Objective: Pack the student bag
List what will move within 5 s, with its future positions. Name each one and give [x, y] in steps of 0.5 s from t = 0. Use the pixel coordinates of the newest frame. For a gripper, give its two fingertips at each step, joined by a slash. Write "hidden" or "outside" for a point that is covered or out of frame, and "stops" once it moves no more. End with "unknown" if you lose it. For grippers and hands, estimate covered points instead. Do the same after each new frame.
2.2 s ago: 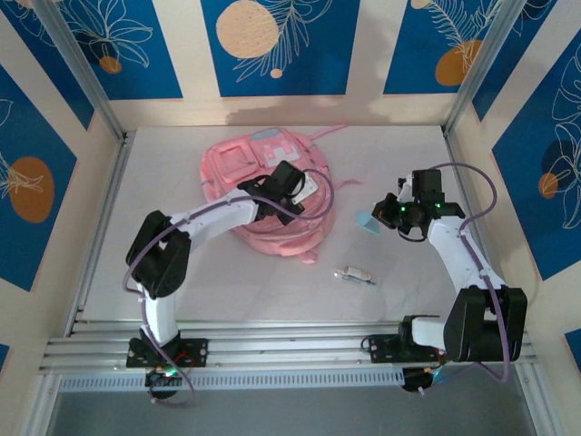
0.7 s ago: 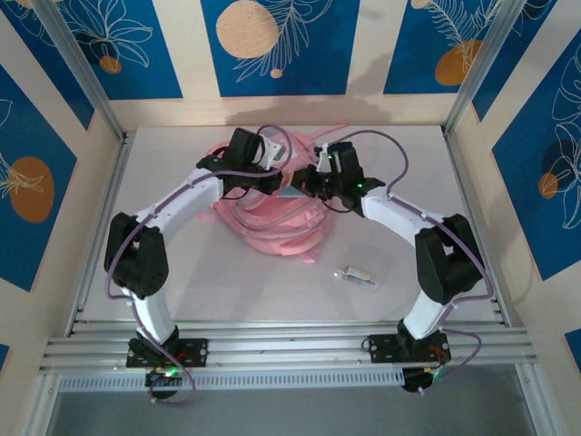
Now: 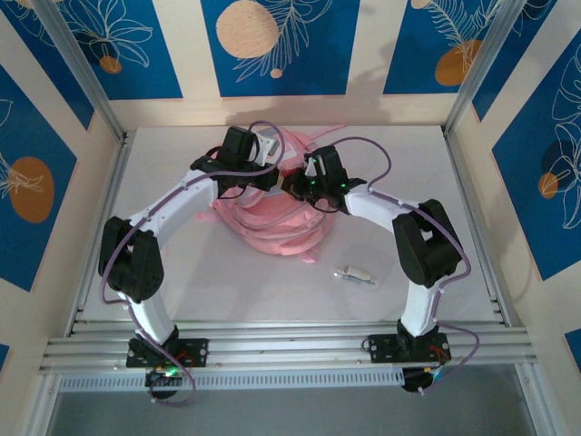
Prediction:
blue sticky note pad: [275, 186] [274, 187] [274, 187] [274, 187] [273, 189] [271, 191] [271, 191] [275, 192] [281, 194] [284, 195] hidden
small white stapler: [357, 275] [357, 275] [357, 275] [357, 275] [356, 272] [361, 260] [358, 260] [347, 243] [322, 214] [296, 197] [287, 193]
robot's left gripper: [276, 175]/[276, 175] [276, 175]/[276, 175] [275, 176]/[276, 176] [275, 176]/[275, 176] [274, 182]/[275, 182] [273, 183]/[273, 183] [273, 184]/[273, 184] [277, 184]/[277, 184] [291, 183]/[291, 183] [288, 178]/[288, 178] [288, 175]/[288, 175]
robot's right gripper: [281, 187]/[281, 187] [287, 193]/[301, 200] [327, 255]/[356, 268] [327, 278]/[354, 297] [341, 259]/[365, 280] [343, 241]/[370, 256] [351, 253]/[366, 260] [349, 240]/[361, 245] [318, 203]/[328, 209] [291, 180]/[301, 189] [291, 180]/[300, 188]

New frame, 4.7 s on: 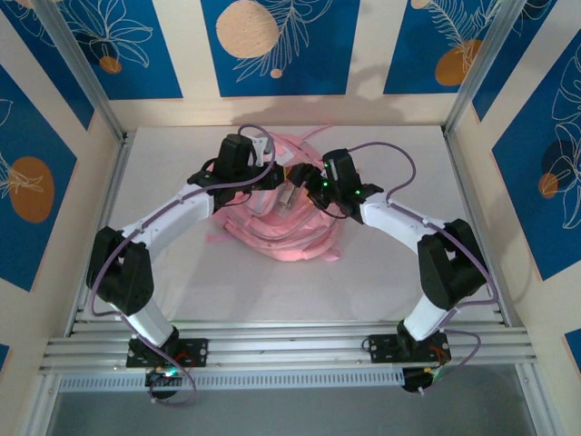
pink backpack: [276, 196] [276, 196] [276, 196] [277, 196] [278, 196] [280, 196] [284, 194] [286, 193] stops
robot's left gripper: [286, 174]/[286, 174] [290, 175]/[290, 175] [288, 173]/[294, 173] [255, 174]/[273, 172] [242, 194]/[257, 193] [254, 202]/[259, 201] [270, 210]/[271, 209] [275, 208]/[275, 208] [277, 206]/[277, 206] [278, 208]/[278, 208] [277, 212]/[277, 212]
robot's right gripper: [289, 177]/[304, 192] [288, 184]/[294, 189] [281, 184]/[288, 190] [300, 208]/[316, 216] [300, 226]/[318, 235] [307, 220]/[325, 230] [324, 205]/[343, 215] [299, 229]/[317, 232] [288, 231]/[299, 232] [299, 236]/[300, 236] [324, 231]/[325, 231]

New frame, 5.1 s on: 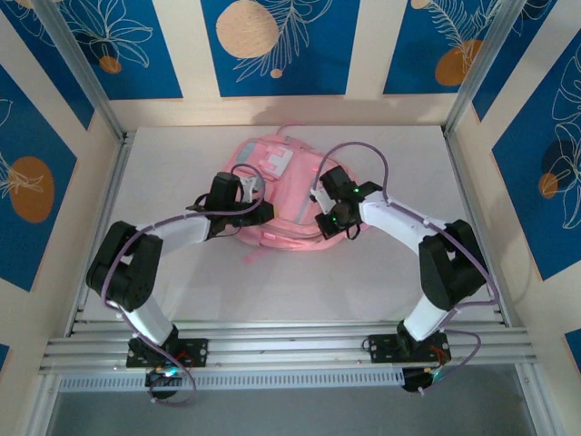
pink backpack: [290, 193] [288, 193] [287, 193] [287, 195] [286, 196] [279, 194] stops
robot's left gripper: [277, 213]/[277, 213] [275, 216]/[275, 216] [268, 217]/[268, 217] [251, 205]/[251, 205] [242, 182]/[251, 182] [221, 196]/[241, 190] [238, 206]/[238, 206] [238, 206]/[238, 206] [214, 206]/[240, 197] [167, 204]/[201, 206] [164, 213]/[196, 212]
robot's right gripper: [327, 228]/[327, 228] [340, 189]/[340, 189] [335, 182]/[335, 182] [333, 209]/[333, 208] [299, 237]/[299, 236] [264, 236]/[264, 236] [263, 239]/[263, 239] [298, 224]/[299, 224] [316, 203]/[330, 197] [369, 214]/[397, 214] [372, 204]/[402, 205]

